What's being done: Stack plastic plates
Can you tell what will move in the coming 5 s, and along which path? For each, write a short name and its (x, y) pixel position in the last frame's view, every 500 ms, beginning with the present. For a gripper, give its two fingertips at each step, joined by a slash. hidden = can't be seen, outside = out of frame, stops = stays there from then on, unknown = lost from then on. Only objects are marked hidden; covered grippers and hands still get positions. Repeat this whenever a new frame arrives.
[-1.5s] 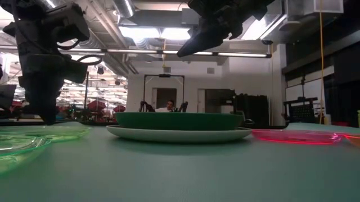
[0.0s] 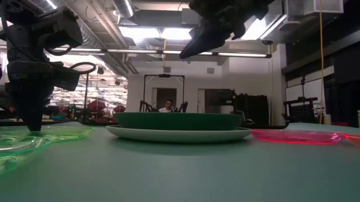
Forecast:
translucent green plastic plate: (48, 133) (46, 132) (44, 132) (51, 107) (110, 4) (160, 64) (191, 104) (192, 111) hidden hidden hidden
robot's left gripper: (36, 134)/(37, 132) (37, 134)/(38, 132) (38, 133)/(38, 132) (54, 101)/(54, 101) (112, 26)/(112, 26) (160, 65)/(160, 65) (165, 111)/(165, 111) (164, 113)/(165, 112) (164, 110)/(166, 108) (165, 75)/(167, 71) (165, 66)/(167, 62)
robot's right gripper: (185, 51)/(182, 52) (191, 48)/(188, 49) (210, 31)/(206, 33) (230, 29)/(226, 30) (249, 46)/(244, 47) (249, 47)/(245, 47) (249, 47)/(245, 47) (249, 47)/(245, 47) (251, 48)/(247, 49) (274, 68)/(268, 68) (284, 104)/(278, 105)

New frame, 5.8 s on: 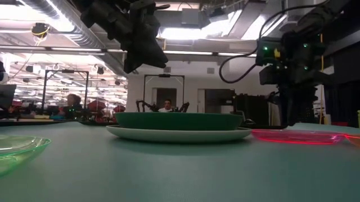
translucent pink plastic plate: (297, 136) (297, 136) (297, 136) (312, 137) (295, 122) (245, 82) (206, 71) (195, 82) (193, 92) (191, 101) (191, 102)
robot's left gripper: (166, 66)/(167, 62) (166, 66)/(167, 62) (166, 66)/(167, 62) (166, 66)/(167, 62) (166, 66)/(167, 62) (165, 64)/(166, 59) (144, 53)/(144, 47) (79, 53)/(76, 44) outside outside outside
robot's right gripper: (290, 123)/(284, 124) (301, 132)/(296, 133) (302, 132)/(297, 134) (299, 133)/(299, 133) (279, 112)/(279, 112) (242, 64)/(242, 64) (209, 53)/(209, 53) (197, 77)/(197, 77) (197, 81)/(197, 81) stops

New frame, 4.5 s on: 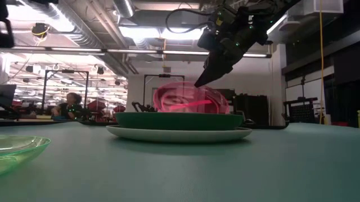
translucent pink plastic plate: (191, 101) (191, 102) (195, 112) (197, 116) (197, 116) (196, 117) hidden hidden hidden hidden hidden
robot's right gripper: (197, 81)/(197, 81) (198, 81)/(197, 82) (198, 83)/(198, 83) (198, 83)/(198, 84) (209, 94)/(209, 93) (209, 109)/(209, 108) (204, 108)/(203, 108) stops

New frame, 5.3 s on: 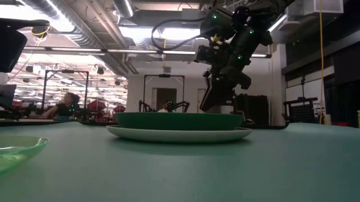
translucent green plastic plate: (5, 153) (8, 150) (29, 125) (109, 59) (178, 70) (186, 90) (185, 107) (184, 109) (183, 111) hidden hidden
robot's left gripper: outside outside outside (104, 68)/(104, 68) (158, 74)/(158, 74) (160, 91)/(160, 91) (159, 107)/(159, 107) (158, 109)/(161, 107) (157, 108)/(160, 105) (146, 115)/(148, 112) (153, 86)/(154, 83)
robot's right gripper: (203, 106)/(202, 105) (206, 98)/(205, 98) (225, 58)/(224, 59) (235, 33)/(233, 35) (248, 20)/(244, 22) (247, 21)/(243, 23) (248, 23)/(244, 25) stops

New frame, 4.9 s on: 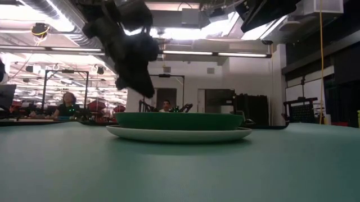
robot's left gripper: (151, 99)/(153, 97) (148, 34)/(148, 30) (132, 3)/outside outside outside outside outside outside (129, 1)/outside stops
robot's right gripper: (250, 24)/(246, 26) (252, 26)/(248, 27) (287, 57)/(276, 59) (340, 90)/(318, 93) outside/(356, 130) outside outside outside outside outside outside

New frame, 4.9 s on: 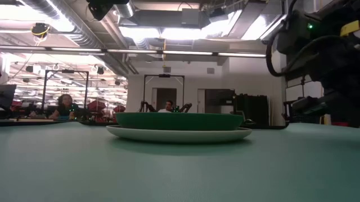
translucent orange plastic plate: hidden (355, 121) (277, 85) (202, 56) (193, 79) (192, 101) (191, 103) (191, 103) hidden hidden hidden
robot's left gripper: (129, 1)/outside (129, 1)/outside (129, 1)/outside (131, 4)/outside (131, 4)/outside (130, 4)/outside (130, 5)/outside (130, 5)/outside (130, 5)/outside outside outside
robot's right gripper: outside (352, 130)/(352, 130) (269, 79)/(269, 79) (208, 42)/(208, 42) (209, 65)/(209, 65) (208, 91)/(208, 91) (208, 93)/(208, 93) (208, 93)/(209, 93) (207, 92)/(210, 95) (208, 84)/(209, 87) (221, 38)/(220, 41)

